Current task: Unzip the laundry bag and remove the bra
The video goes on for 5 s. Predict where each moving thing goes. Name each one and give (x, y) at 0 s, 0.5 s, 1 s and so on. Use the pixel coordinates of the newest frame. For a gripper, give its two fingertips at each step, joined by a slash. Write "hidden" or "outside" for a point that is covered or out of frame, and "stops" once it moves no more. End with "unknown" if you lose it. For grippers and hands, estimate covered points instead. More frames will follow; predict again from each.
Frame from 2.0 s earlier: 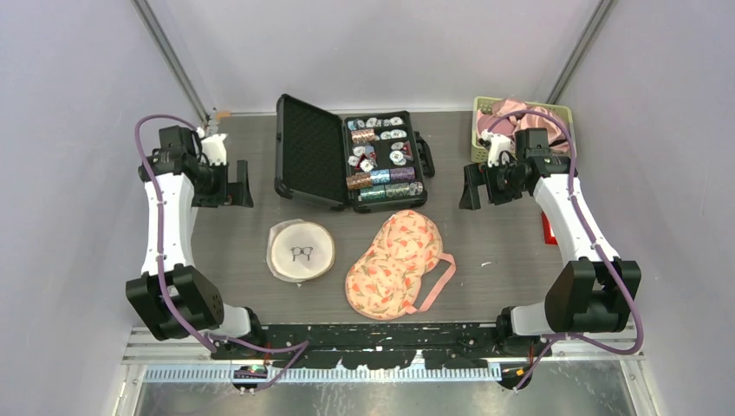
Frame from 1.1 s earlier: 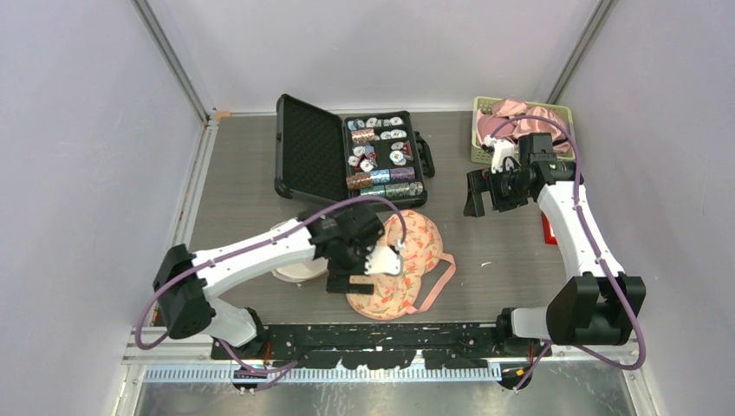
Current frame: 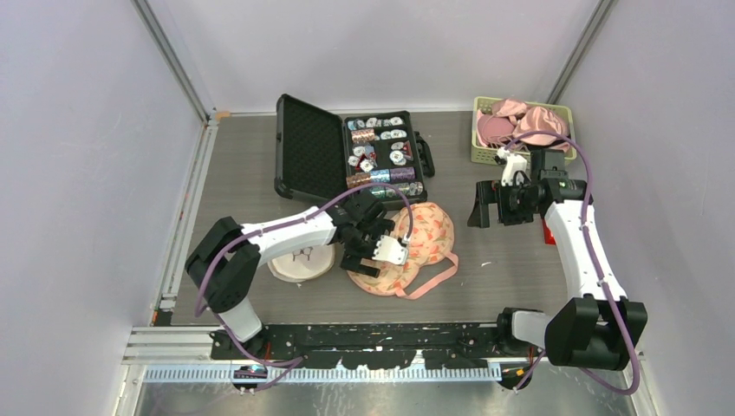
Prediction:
peach patterned laundry bag: (403, 249) (405, 253) (409, 252) (418, 265) (418, 265) (418, 262) (417, 254) (409, 249) (406, 241) stops
robot's left gripper: (372, 237)/(362, 268) (388, 235)/(393, 268) (387, 242)/(395, 265) (395, 241)/(400, 267) (391, 231)/(397, 257) (381, 219)/(391, 246) (368, 209)/(380, 236) (384, 205)/(392, 235) (406, 203)/(411, 233) (414, 205)/(416, 222) (415, 215)/(415, 216)
robot's right gripper: (470, 223)/(498, 220) (461, 217)/(487, 219) (456, 214)/(480, 220) (458, 218)/(482, 221) (456, 220)/(470, 219) (453, 229)/(455, 229) (456, 207)/(456, 207) (446, 210)/(446, 210) (438, 207)/(438, 207) (433, 209)/(433, 209) (433, 210)/(433, 209)

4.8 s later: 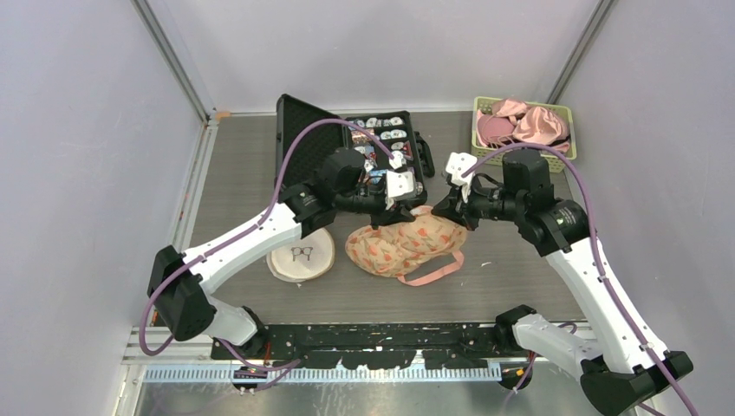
robot's left gripper: (415, 214)/(416, 218) (412, 216)/(412, 217) (415, 223)/(415, 224) (414, 220)/(414, 230) (415, 221)/(415, 234) (416, 227)/(416, 229) (417, 225)/(417, 232) (418, 219)/(419, 239) (421, 226)/(421, 228) (418, 226)/(418, 228) (415, 218)/(415, 220)
robot's right gripper: (433, 209)/(433, 209) (430, 223)/(436, 203) (426, 226)/(429, 215) (427, 224)/(427, 224) (428, 225)/(428, 224) (429, 226)/(429, 225) (428, 226)/(428, 225) (428, 225)/(428, 225) (428, 226)/(428, 225) (428, 225)/(428, 225) (427, 230)/(437, 209)

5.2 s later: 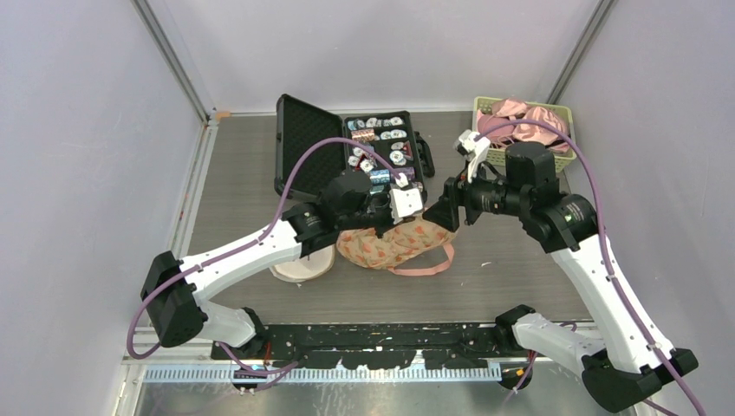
robot's right gripper: (424, 214)/(438, 199) (421, 205)/(429, 204) (419, 206)/(425, 207) (419, 205)/(424, 206) (417, 206)/(423, 207) (416, 206)/(421, 207) (414, 206)/(420, 208) (413, 206)/(419, 208) (415, 207)/(418, 208) (420, 208)/(420, 208) (425, 206)/(425, 206)

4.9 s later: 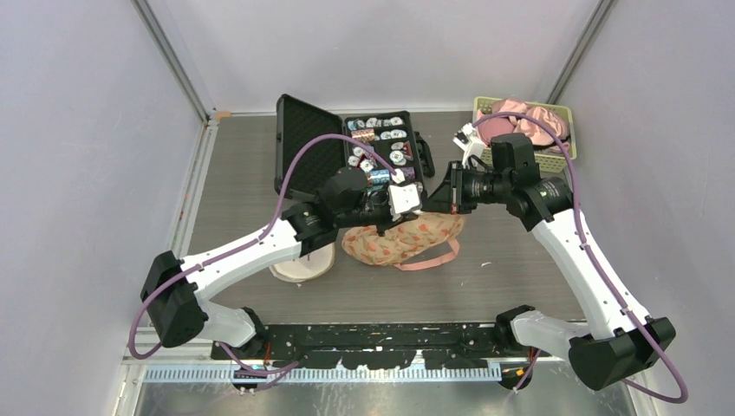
robot's left gripper: (416, 211)/(416, 213) (410, 209)/(410, 210) (408, 202)/(413, 218) (416, 206)/(416, 208) (416, 207)/(417, 208) (417, 207)/(417, 208) (415, 205)/(415, 207) (402, 195)/(407, 204) (415, 187)/(420, 204) (419, 195)/(421, 211) (429, 191)/(428, 204)

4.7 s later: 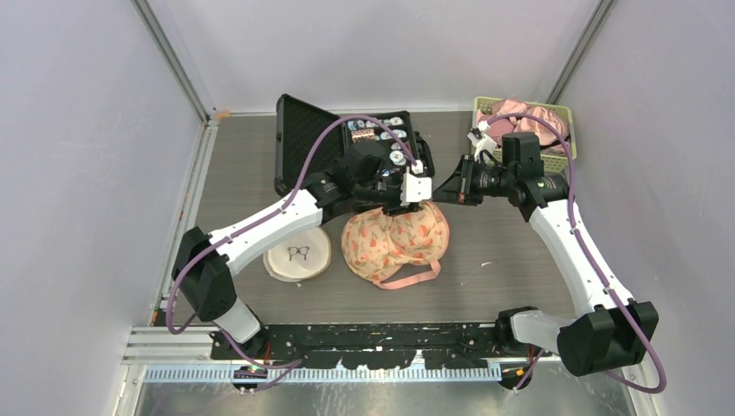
peach patterned laundry bag: (395, 241) (396, 240) (395, 237) (395, 236) (395, 239) (399, 240) (405, 243) (410, 248) (415, 246) (457, 208) (481, 212)
robot's left gripper: (424, 193)/(424, 209) (428, 197)/(428, 201) (422, 190)/(422, 191) (410, 179)/(414, 192) (425, 178)/(425, 195) (424, 193)/(424, 194) (414, 184)/(414, 185) (400, 190)/(403, 195) (400, 174)/(409, 202) (431, 168)/(431, 169) (461, 147)/(461, 148)
robot's right gripper: (432, 197)/(432, 197) (432, 197)/(432, 197) (444, 196)/(444, 196) (441, 195)/(441, 195) (436, 192)/(436, 192) (436, 193)/(436, 193) (442, 192)/(442, 192) (438, 195)/(438, 195) (430, 190)/(430, 190) (456, 155)/(456, 155) (485, 152)/(485, 152)

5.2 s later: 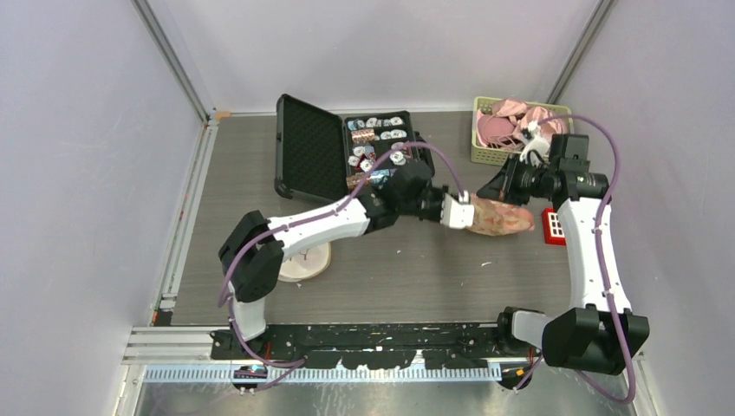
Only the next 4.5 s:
peach patterned laundry bag: (491, 216) (491, 215) (489, 206) (488, 203) (486, 205) (477, 210) (469, 213) (463, 217) (459, 222) (454, 227)
robot's left gripper: (455, 203)/(455, 204) (448, 224)/(448, 225) (445, 229)/(445, 235) (445, 223)/(449, 244) (465, 239)/(465, 243) (448, 243)/(448, 244) (434, 240)/(434, 243) (444, 229)/(446, 243) (432, 248)/(432, 249) (416, 248)/(416, 249)
robot's right gripper: (479, 194)/(479, 194) (478, 222)/(478, 222) (477, 229)/(477, 229) (478, 235)/(478, 235) (477, 235)/(477, 235) (478, 239)/(478, 239) (476, 237)/(476, 237) (467, 237)/(467, 237) stops

